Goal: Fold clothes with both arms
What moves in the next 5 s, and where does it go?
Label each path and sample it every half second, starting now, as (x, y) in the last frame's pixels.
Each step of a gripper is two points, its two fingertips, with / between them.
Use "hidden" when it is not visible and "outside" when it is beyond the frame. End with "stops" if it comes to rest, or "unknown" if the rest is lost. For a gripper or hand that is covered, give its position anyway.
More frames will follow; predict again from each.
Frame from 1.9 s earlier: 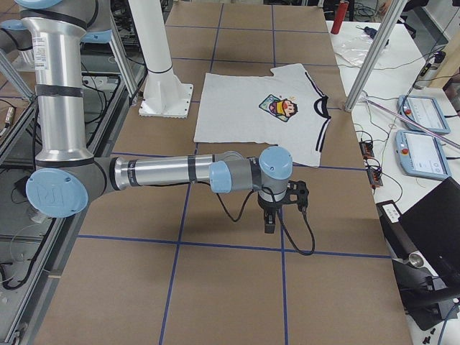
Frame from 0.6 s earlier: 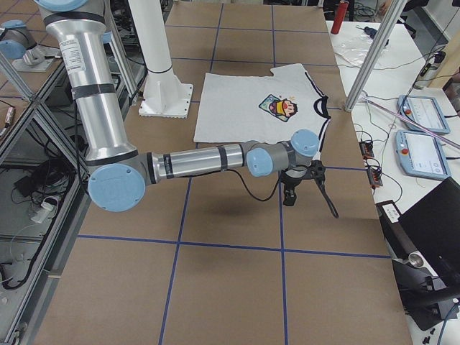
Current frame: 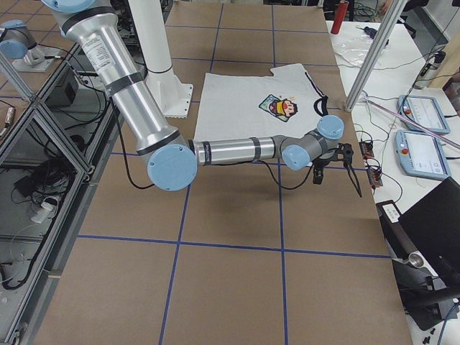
robot's left gripper: outside outside outside outside outside outside outside outside outside (280, 8)/(279, 13) (289, 29)/(288, 34)
robot's right gripper: (315, 163)/(315, 182) (321, 161)/(320, 179) (323, 159)/(321, 175) (320, 158)/(319, 172) (319, 161)/(319, 168) (321, 156)/(321, 156) (314, 126)/(314, 127) (317, 123)/(317, 123) (318, 120)/(317, 124) (306, 107)/(306, 120) (281, 108)/(280, 125)

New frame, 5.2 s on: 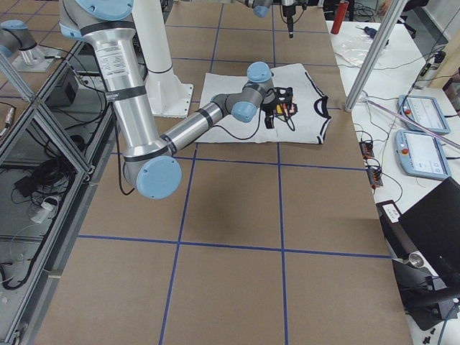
robot's left gripper: (291, 33)/(291, 38) (299, 46)/(301, 52) (300, 58)/(301, 63) (298, 62)/(299, 67) (297, 65)/(298, 68) (299, 65)/(299, 66) (303, 68)/(303, 68) (302, 82)/(302, 82) (306, 84)/(306, 84) (295, 76)/(296, 80) (270, 65)/(270, 68)
robot's right gripper: (275, 110)/(273, 127) (263, 113)/(261, 131) (262, 116)/(260, 134) (262, 117)/(259, 135) (261, 117)/(259, 135) (261, 117)/(259, 135) (261, 118)/(259, 136) (261, 119)/(258, 137) (261, 119)/(258, 137) (259, 119)/(254, 136) (241, 120)/(231, 134)

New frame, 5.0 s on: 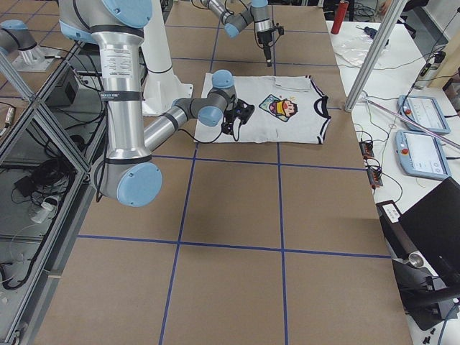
robot's left gripper: (269, 65)/(270, 68) (257, 58)/(259, 60) (255, 55)/(256, 57) (252, 51)/(254, 53) (251, 50)/(252, 51) (250, 50)/(252, 51) (251, 49)/(253, 51) (239, 58)/(241, 61) (218, 68)/(221, 73) (206, 71)/(210, 77) (204, 73)/(208, 78)
robot's right gripper: (240, 120)/(231, 134) (220, 127)/(208, 139) (205, 133)/(192, 143) (201, 134)/(188, 144) (201, 136)/(189, 144) (199, 137)/(192, 142) (196, 138)/(195, 139) (195, 135)/(195, 135) stops

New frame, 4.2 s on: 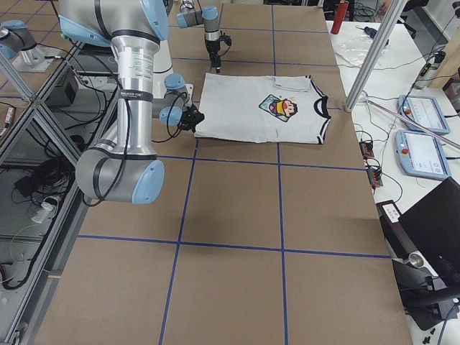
white printed T-shirt: (262, 109) (262, 109) (262, 109) (262, 109) (257, 107) (252, 105) (256, 105) (261, 106) (266, 106) (272, 107) (277, 107)
robot's left gripper: (213, 69)/(217, 75) (205, 72)/(208, 78) (205, 73)/(208, 78) (207, 75)/(208, 76) (204, 71)/(204, 71) (198, 63)/(198, 63) (200, 54)/(200, 54) (230, 57)/(230, 57) (262, 60)/(262, 60) (281, 66)/(281, 66) (291, 67)/(291, 67)
robot's right gripper: (194, 132)/(194, 132) (195, 132)/(194, 132) (195, 132)/(195, 132) (195, 132)/(195, 132) (194, 130)/(193, 130) (186, 121)/(186, 121) (186, 113)/(186, 113) (214, 112)/(214, 112) (251, 113)/(251, 113) (282, 121)/(281, 121) (303, 128)/(303, 128)

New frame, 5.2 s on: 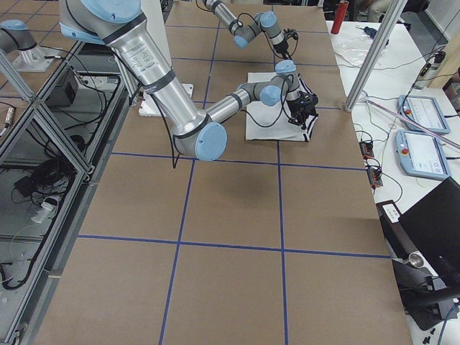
white printed T-shirt: (279, 107) (280, 107) (280, 107) (281, 107) (281, 107) (281, 107) (281, 107) (281, 107) (281, 107) (275, 108) (262, 111)
robot's left gripper: (293, 68)/(293, 68) (294, 70)/(294, 70) (296, 67)/(298, 70) (299, 62)/(300, 66) (297, 61)/(299, 64) (297, 61)/(299, 64) (297, 61)/(299, 64) (296, 60)/(298, 63) (296, 59)/(298, 62) (295, 59)/(297, 62) (287, 56)/(288, 59)
robot's right gripper: (305, 130)/(305, 130) (308, 134)/(308, 134) (311, 133)/(308, 136) (300, 125)/(294, 132) (269, 124)/(260, 132) (256, 131)/(246, 138) (254, 133)/(245, 140) (254, 135)/(245, 141) (252, 135)/(251, 136) (243, 127)/(243, 128) (192, 117)/(191, 117)

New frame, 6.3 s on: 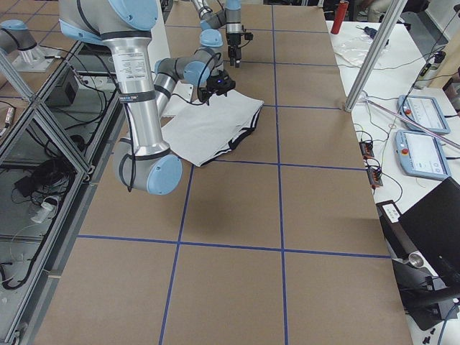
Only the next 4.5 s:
white printed T-shirt: (211, 124) (211, 124) (211, 124) (211, 124) (211, 124) (211, 123) (212, 122) (233, 113) (254, 105) (260, 105)
robot's left gripper: (233, 67)/(238, 69) (217, 79)/(223, 83) (219, 83)/(224, 87) (220, 84)/(224, 87) (217, 84)/(221, 88) (218, 86)/(219, 88) (226, 82)/(226, 82) (267, 73)/(267, 73) (301, 77)/(302, 77) (301, 72)/(304, 74)
robot's right gripper: (225, 97)/(208, 105) (260, 90)/(244, 100) (266, 94)/(251, 105) (267, 96)/(252, 107) (267, 95)/(252, 105) (268, 95)/(252, 105) (269, 95)/(253, 106) (270, 91)/(255, 103) (266, 89)/(252, 102) (251, 91)/(239, 102)

